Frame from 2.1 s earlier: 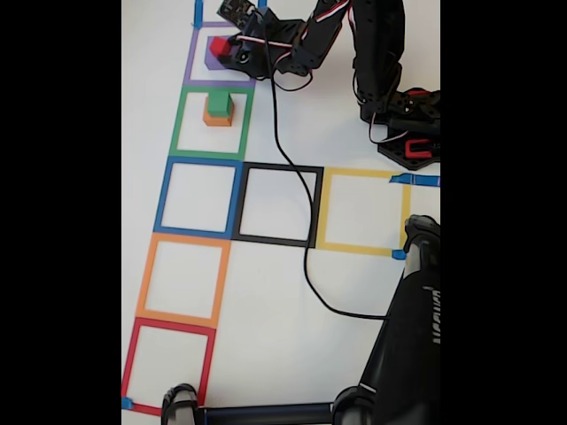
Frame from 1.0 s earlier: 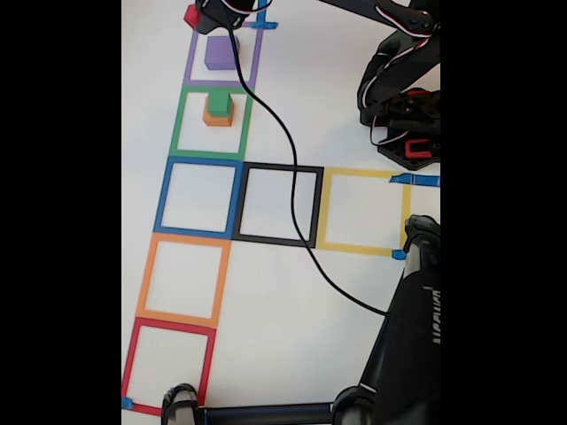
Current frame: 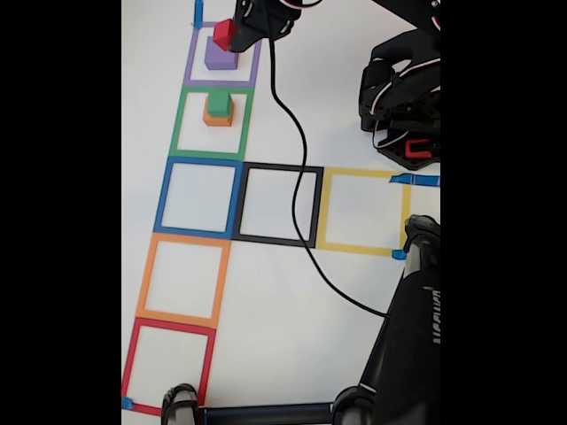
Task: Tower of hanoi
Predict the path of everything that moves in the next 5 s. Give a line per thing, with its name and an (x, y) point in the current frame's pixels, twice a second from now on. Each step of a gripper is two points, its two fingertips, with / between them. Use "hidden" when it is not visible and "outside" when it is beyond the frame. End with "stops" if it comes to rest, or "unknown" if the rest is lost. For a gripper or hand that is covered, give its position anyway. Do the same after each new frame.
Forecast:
small red cube: (225, 35) (221, 54) (216, 73) (212, 92) (214, 94) stops
black robot gripper: (231, 49)/(230, 27) (225, 67)/(226, 46) (219, 86)/(222, 65) (214, 104)/(218, 84) (217, 106)/(220, 85) (217, 105)/(220, 85) (217, 106)/(221, 84) (213, 107)/(218, 80) (216, 75)/(221, 53) (224, 21)/(229, 9) outside

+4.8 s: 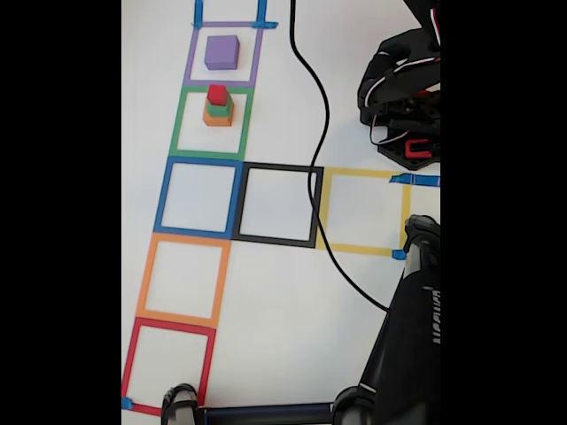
black robot gripper: outside outside (229, 3)/(246, 0) (217, 21)/(237, 0) (209, 42)/(232, 5) (210, 55)/(235, 12) (213, 62)/(238, 20) (211, 68)/(234, 25) (209, 74)/(230, 31) (207, 75)/(228, 32) (209, 65)/(228, 32)

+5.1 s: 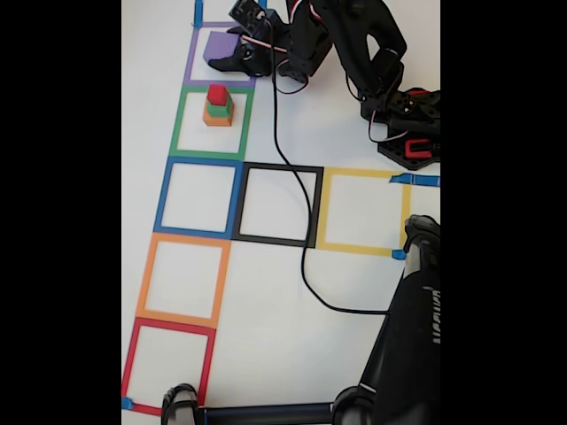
large purple cube: (221, 49) (221, 49) (206, 36) (181, 14) (190, 6) (237, 37) (233, 107) (210, 166) (203, 177) (197, 183) (198, 185)
black robot gripper: (209, 63)/(228, 32) (209, 63)/(227, 33) (196, 49)/(210, 24) (174, 23)/(183, 9) (184, 20)/(189, 0) (232, 66)/(232, 11) (233, 133)/(224, 82) (212, 187)/(204, 146) (204, 196)/(197, 157) (198, 203)/(192, 164) (200, 205)/(194, 165)

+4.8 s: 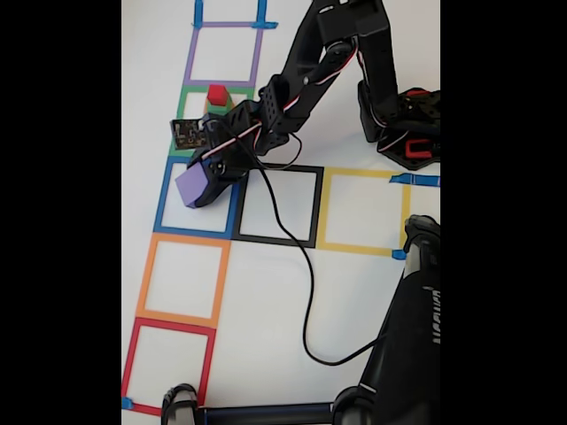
large purple cube: (194, 185) (203, 184) stops
black robot gripper: (196, 205)/(190, 166) (207, 204)/(199, 164) (200, 204)/(190, 162) (193, 205)/(182, 160) (197, 128)/(195, 112) (224, 64)/(224, 49) (221, 73)/(225, 44) (202, 94)/(209, 57) (202, 94)/(211, 58) (204, 100)/(213, 63) (206, 107)/(214, 70)

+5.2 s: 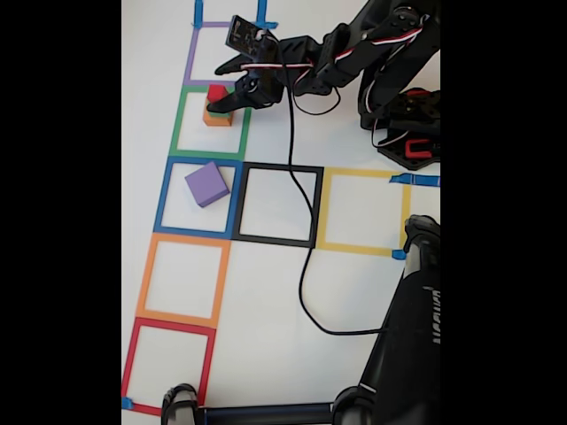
small red cube: (217, 95) (217, 95) (217, 95) (217, 95) (215, 89) (204, 65) (213, 55) (223, 106) (215, 160) (203, 172) (200, 177)
black robot gripper: (207, 108)/(216, 73) (209, 113)/(216, 78) (211, 110)/(217, 82) (213, 107)/(218, 85) (211, 101)/(216, 80) (205, 80)/(206, 57) (216, 73)/(214, 45) (225, 121)/(221, 95) (217, 172)/(213, 151) (204, 184)/(201, 163) (201, 189)/(199, 167)

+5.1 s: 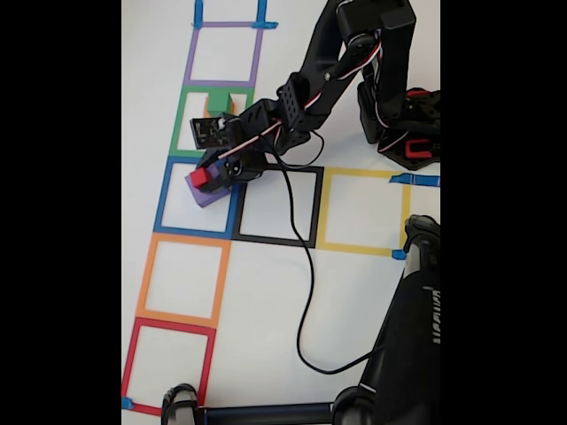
black robot gripper: (201, 189)/(198, 168) (200, 186)/(198, 165) (198, 187)/(195, 165) (189, 192)/(183, 164) (179, 139)/(175, 121) (213, 49)/(213, 40) (245, 9)/(249, 4) (226, 48)/(235, 24) (209, 84)/(221, 44) (203, 101)/(213, 61) (207, 113)/(216, 73)

